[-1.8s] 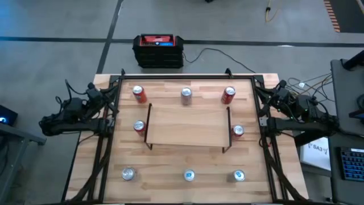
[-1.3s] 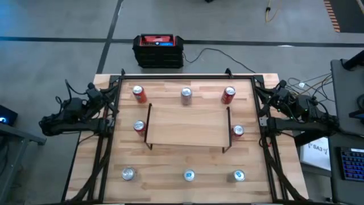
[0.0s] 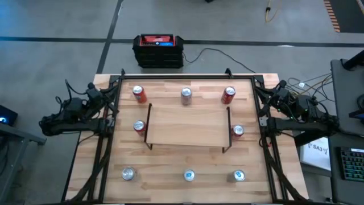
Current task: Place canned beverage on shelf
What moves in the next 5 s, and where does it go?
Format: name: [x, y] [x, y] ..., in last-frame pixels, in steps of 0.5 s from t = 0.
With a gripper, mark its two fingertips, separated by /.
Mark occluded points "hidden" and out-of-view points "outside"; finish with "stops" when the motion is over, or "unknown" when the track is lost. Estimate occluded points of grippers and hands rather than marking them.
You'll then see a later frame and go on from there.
robot's left gripper: [119, 86]/[119, 86] [119, 86]/[119, 86] [119, 86]/[119, 86] [119, 85]/[119, 85] [131, 95]/[131, 95] [134, 96]/[134, 96] [133, 95]/[133, 95] [130, 97]/[130, 97] [133, 86]/[133, 86] [150, 86]/[150, 86] [163, 88]/[163, 88]

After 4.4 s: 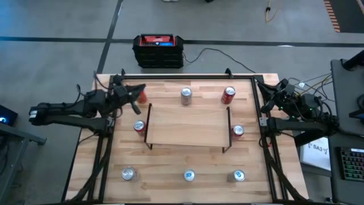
robot's left gripper: [147, 85]/[147, 85] [163, 89]/[163, 89] [151, 83]/[155, 86] [137, 77]/[143, 81] [137, 81]/[142, 85] [133, 81]/[140, 87] [134, 86]/[141, 91] [134, 87]/[142, 92] [135, 86]/[142, 91] [134, 84]/[141, 88] [134, 80]/[141, 84]

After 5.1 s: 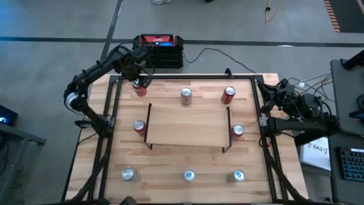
orange-red soda can: [139, 88] [140, 88] [141, 88] [141, 87] [144, 83] [154, 85] [156, 98] [159, 112] [160, 120] stops
robot's left gripper: [135, 80]/[142, 84] [135, 81]/[142, 85] [137, 81]/[143, 85] [136, 81]/[143, 85] [138, 74]/[145, 78] [148, 78]/[155, 82] [154, 97]/[161, 101] [153, 109]/[161, 112] [153, 112]/[160, 115] stops

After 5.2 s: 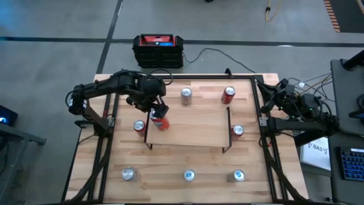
robot's left gripper: [151, 112]/[161, 117] [151, 113]/[161, 117] [149, 120]/[158, 127] [152, 130]/[161, 139] [160, 130]/[170, 137] [159, 128]/[169, 134] [163, 129]/[173, 134] [174, 143]/[183, 150] [179, 155]/[188, 164] [183, 142]/[190, 147] [184, 145]/[190, 150]

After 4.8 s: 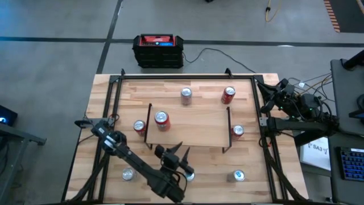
robot's left gripper: [183, 143]/[189, 147] [188, 145]/[193, 153] [188, 134]/[190, 144] [188, 120]/[189, 128] [190, 117]/[193, 129] [212, 114]/[216, 126] [218, 116]/[224, 127] [188, 127]/[198, 134] [186, 128]/[195, 134] [202, 137]/[211, 143] [221, 136]/[230, 143]

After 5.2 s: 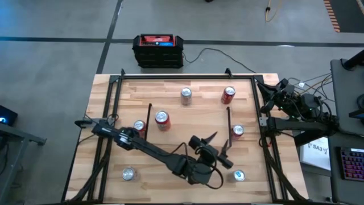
robot's left gripper: [217, 131]/[227, 138] [195, 123]/[205, 128] [210, 129]/[220, 136] [219, 135]/[228, 144] [220, 135]/[229, 144] [214, 130]/[222, 139] [199, 118]/[206, 127] [168, 109]/[177, 115] [163, 118]/[171, 124] stops

